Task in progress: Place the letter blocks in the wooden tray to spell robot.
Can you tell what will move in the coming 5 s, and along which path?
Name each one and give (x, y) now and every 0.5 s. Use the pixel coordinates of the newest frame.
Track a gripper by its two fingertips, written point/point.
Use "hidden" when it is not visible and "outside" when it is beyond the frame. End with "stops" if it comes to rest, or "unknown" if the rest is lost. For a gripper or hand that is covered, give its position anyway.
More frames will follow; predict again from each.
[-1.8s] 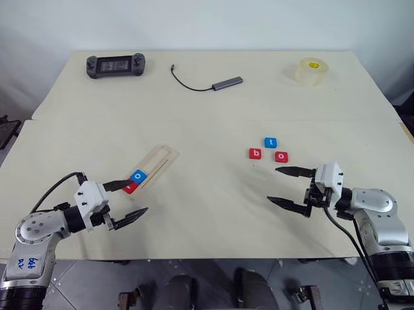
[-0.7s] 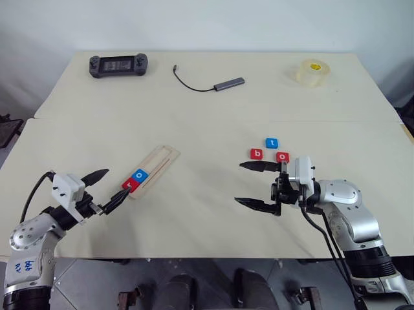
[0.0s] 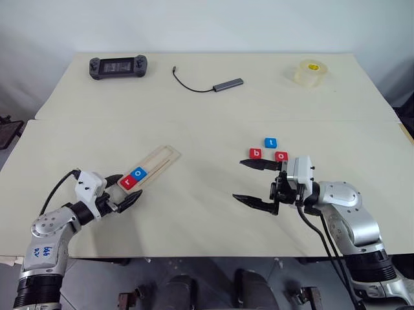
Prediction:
wooden tray: (149, 170) (181, 172) (232, 190) (241, 194) stops
red letter r block: (128, 183) (158, 182) (204, 189) (214, 190) stops
blue letter o block: (138, 174) (170, 175) (218, 188) (228, 191) (228, 191) (228, 191) (228, 191) (227, 191) (225, 191) stops
left gripper: (124, 175)/(143, 190) (155, 173)/(168, 193) (206, 178)/(208, 205) (212, 178)/(213, 205) (179, 173)/(184, 201) (174, 173)/(182, 201) (176, 174)/(185, 202) (178, 174)/(188, 202) stops
right gripper: (239, 162)/(232, 194) (253, 166)/(244, 197) (289, 180)/(275, 207) (316, 189)/(294, 214) (349, 193)/(321, 212) (334, 176)/(306, 192) (307, 154)/(282, 168) (289, 141)/(266, 154) (270, 143)/(250, 155) (261, 145)/(246, 154) (262, 147)/(252, 154)

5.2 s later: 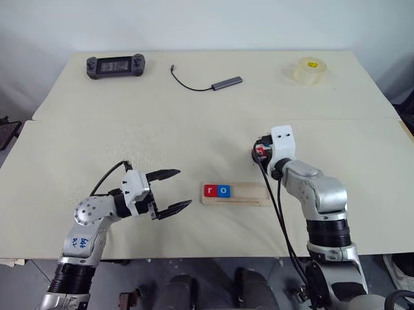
red letter b block: (261, 152) (300, 183) (304, 199) (306, 197) (307, 196) (283, 194) (259, 192) (239, 191) stops
left gripper: (181, 171)/(192, 200) (194, 171)/(201, 201) (197, 170)/(202, 200) (196, 174)/(201, 206) (198, 180)/(202, 213) (197, 179)/(202, 212) (195, 178)/(202, 210) (194, 177)/(202, 209) (188, 173)/(197, 203) (182, 169)/(192, 198) (179, 167)/(190, 195)
right gripper: (263, 147)/(254, 154) (305, 178)/(292, 185) (310, 191)/(289, 196) (309, 185)/(298, 201) (299, 189)/(300, 203) (276, 184)/(276, 203) (253, 180)/(253, 203) (239, 172)/(237, 198) (272, 162)/(262, 184) (306, 151)/(286, 170) (313, 134)/(289, 148)

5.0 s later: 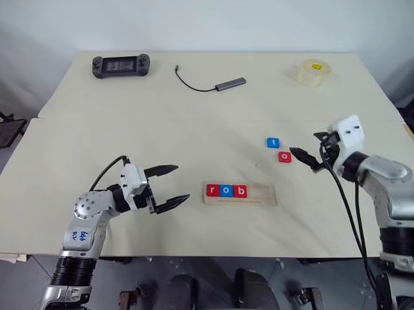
red letter o block: (285, 157) (285, 157) (285, 157) (286, 157) (300, 180) (298, 193) (296, 192) (293, 191) (280, 190) (262, 191) (256, 192)
left gripper: (179, 167)/(190, 195) (179, 169)/(191, 196) (180, 169)/(193, 196) (182, 169)/(195, 196) (188, 168)/(199, 196) (190, 171)/(200, 199) (190, 173)/(199, 202) (190, 176)/(199, 206) (189, 177)/(198, 209) stops
right gripper: (313, 134)/(289, 148) (303, 146)/(281, 157) (289, 145)/(270, 160) (289, 151)/(279, 160) (304, 173)/(290, 181) (303, 183)/(286, 194) (299, 184)/(289, 196) (295, 184)/(292, 198) (281, 184)/(281, 198) (263, 185)/(263, 199) (258, 188)/(259, 201)

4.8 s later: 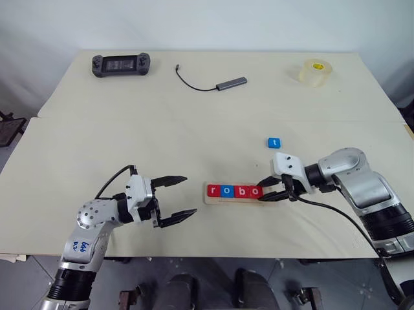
wooden tray: (241, 194) (241, 194) (241, 194) (241, 194) (240, 194) (239, 194) (236, 194) stops
red letter r block: (214, 191) (214, 191) (214, 191) (214, 191) (213, 191) (212, 191) (210, 190) (208, 190) stops
blue letter o block: (228, 191) (228, 191) (228, 191) (228, 191) (226, 191) (225, 191) (223, 191) (221, 191) stops
red letter b block: (242, 192) (242, 192) (242, 192) (242, 192) (240, 192) (239, 192) (236, 192) (234, 191) stops
red letter o block: (256, 192) (256, 192) (256, 192) (256, 192) (253, 192) (251, 193) (248, 192) (246, 192) stops
blue letter t block: (275, 143) (275, 143) (275, 143) (275, 143) (275, 143) (275, 143) (273, 143) (272, 143) (270, 142) (270, 145) (283, 168)
left gripper: (188, 178)/(197, 209) (188, 178)/(197, 209) (188, 177)/(197, 208) (188, 177)/(197, 208) (188, 176)/(197, 207) (188, 176)/(197, 207) (186, 172)/(196, 202) (184, 169)/(195, 197) (184, 169)/(195, 197) (185, 171)/(196, 200) (185, 173)/(194, 203)
right gripper: (257, 185)/(257, 200) (261, 194)/(261, 203) (262, 200)/(262, 203) (260, 194)/(261, 198) (258, 192)/(259, 195) (265, 187)/(264, 194) (308, 182)/(296, 196) (313, 158)/(292, 171) (284, 135)/(266, 144) (273, 140)/(262, 147) (288, 162)/(270, 170)

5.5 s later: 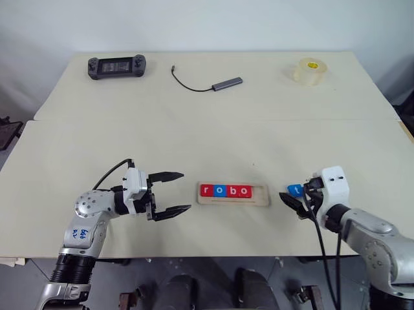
blue letter t block: (296, 191) (295, 190) (294, 190) (284, 191) (271, 191) (262, 192) (264, 192) stops
right gripper: (302, 185)/(279, 192) (306, 180)/(301, 204) (295, 183)/(295, 200) (283, 184)/(284, 199) (271, 185)/(272, 199) (263, 185)/(263, 200) (264, 182)/(266, 202) (265, 180)/(268, 205) (252, 182)/(254, 192) (246, 189)/(247, 192) (257, 187)/(258, 193)

